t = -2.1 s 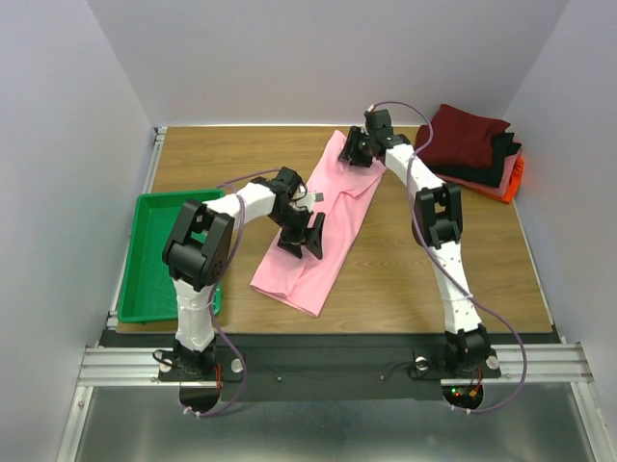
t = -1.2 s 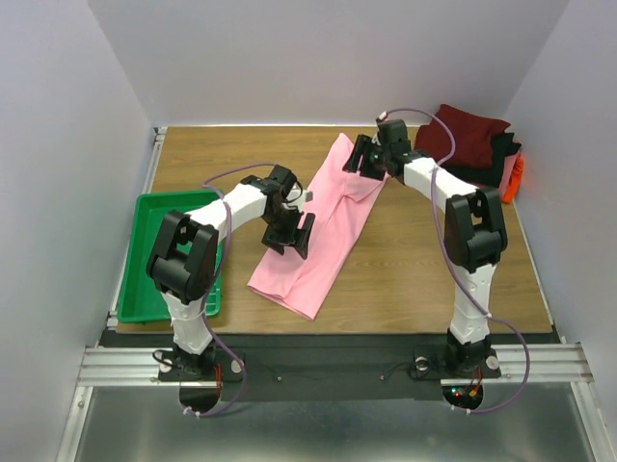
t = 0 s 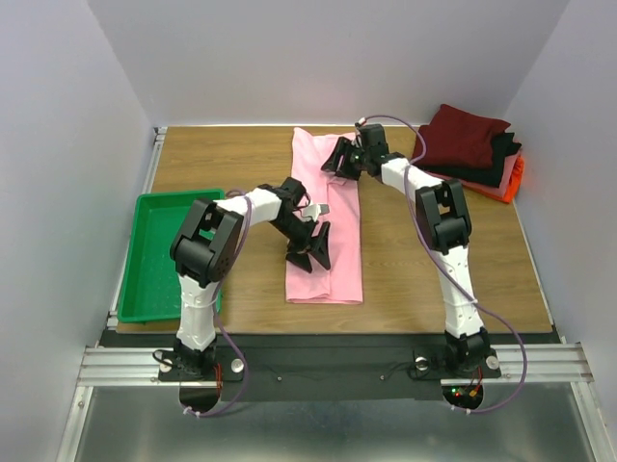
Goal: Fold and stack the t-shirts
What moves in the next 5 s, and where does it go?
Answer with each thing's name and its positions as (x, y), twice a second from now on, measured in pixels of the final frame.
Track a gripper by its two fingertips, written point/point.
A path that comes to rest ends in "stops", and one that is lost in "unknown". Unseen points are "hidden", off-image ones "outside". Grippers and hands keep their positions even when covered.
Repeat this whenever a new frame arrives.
pink t-shirt: (325, 218) (324, 216) (324, 216) (324, 216) (324, 216) (323, 216) (323, 217) (323, 217) (323, 205) (325, 190) (327, 199)
robot's left gripper: (312, 271)/(331, 268) (315, 213)/(336, 217) (283, 233)/(308, 238) (272, 271)/(297, 273) (273, 275)/(298, 277) (274, 280)/(297, 280) (277, 290)/(297, 290) (288, 292)/(290, 292) (298, 271)/(298, 271) (298, 239)/(298, 239) (297, 260)/(297, 260)
robot's right gripper: (323, 169)/(336, 174) (321, 159)/(337, 162) (352, 182)/(370, 185) (352, 282)/(370, 285) (350, 290)/(366, 293) (351, 297)/(356, 298) (352, 298)/(354, 299) (352, 298)/(354, 298) (346, 275)/(346, 275) (345, 238)/(345, 238) (353, 257)/(353, 257)

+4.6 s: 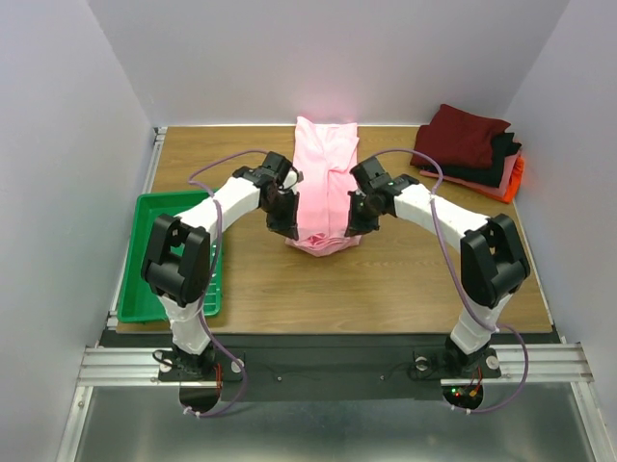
pink t-shirt: (325, 188) (327, 202) (329, 207) (330, 195) (331, 188) (330, 182) (330, 177) stops
robot's left gripper: (298, 239)/(298, 239) (297, 264)/(297, 264) (304, 255)/(304, 255) (304, 223)/(304, 223) (304, 205)/(304, 205) (305, 194)/(305, 194) (306, 184)/(306, 184) (290, 161)/(312, 153) (280, 188)/(305, 183) (284, 208)/(309, 204) (283, 209)/(308, 206)
robot's right gripper: (346, 236)/(346, 236) (355, 261)/(356, 261) (351, 258)/(351, 258) (359, 217)/(359, 217) (352, 194)/(352, 194) (354, 189)/(354, 189) (353, 179)/(354, 179) (352, 160)/(366, 166) (357, 173)/(374, 180) (360, 201)/(374, 207) (359, 212)/(370, 217)

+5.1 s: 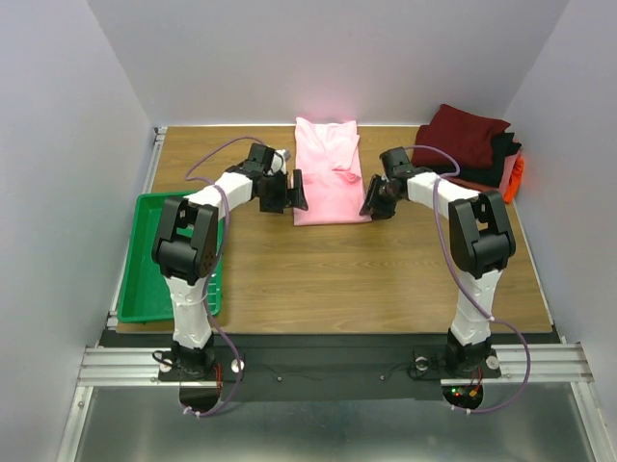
pink t-shirt: (330, 174) (329, 174) (329, 174) (331, 174) (337, 178) (340, 199) (336, 228) (334, 239) (332, 233) (330, 206) (329, 195)
robot's left gripper: (284, 211)/(308, 208) (288, 216)/(305, 214) (290, 224)/(303, 223) (298, 223)/(298, 223) (300, 212)/(300, 212) (299, 216)/(299, 216) (304, 232)/(304, 232) (302, 237)/(302, 237) (306, 225)/(306, 225) (298, 187)/(307, 182) (294, 145)/(311, 134)
robot's right gripper: (359, 213)/(369, 218) (358, 216)/(365, 219) (358, 216)/(365, 219) (361, 218)/(361, 219) (368, 209)/(368, 209) (372, 233)/(372, 233) (373, 239)/(373, 239) (366, 242)/(366, 242) (364, 227)/(364, 227) (357, 191)/(360, 192) (358, 159)/(373, 169)

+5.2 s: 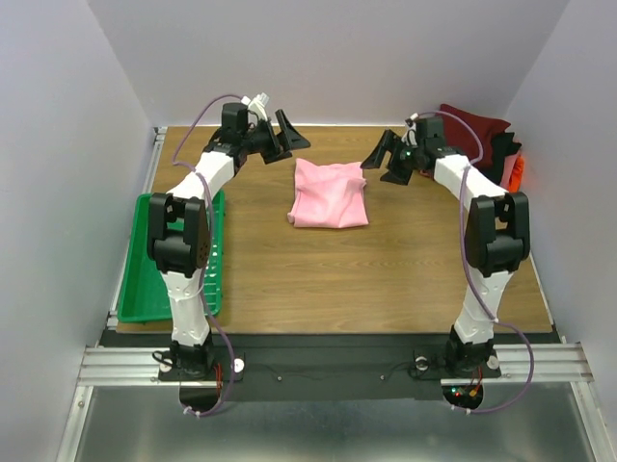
pink t-shirt: (329, 195) (329, 195) (329, 195) (323, 196) (318, 197) (328, 197) (370, 170) (422, 133) (466, 101) (466, 104) (453, 133)
robot's left gripper: (291, 153)/(309, 143) (284, 178)/(306, 169) (288, 199)/(309, 191) (296, 200)/(316, 192) (307, 200)/(327, 192) (293, 200)/(313, 189) (271, 198)/(291, 186) (270, 210)/(290, 199) stops
robot's right gripper: (360, 166)/(378, 178) (357, 183)/(374, 195) (353, 195)/(369, 206) (339, 196)/(353, 205) (318, 200)/(332, 207) (333, 210)/(336, 211) (379, 157)/(383, 158) (432, 92)/(437, 93) (479, 91)/(484, 93) (471, 101)/(475, 102) (459, 141)/(463, 143)

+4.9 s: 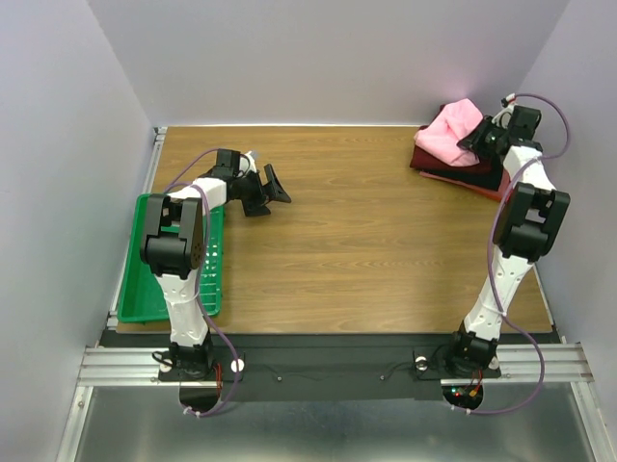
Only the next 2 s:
robot's left gripper: (271, 212)/(291, 201) (271, 212)/(292, 201) (264, 207)/(287, 197) (253, 174)/(279, 166) (248, 169)/(276, 161)
robot's right gripper: (458, 142)/(461, 144) (464, 126)/(482, 138) (500, 108)/(530, 122) (403, 164)/(432, 169) (361, 181)/(388, 184)

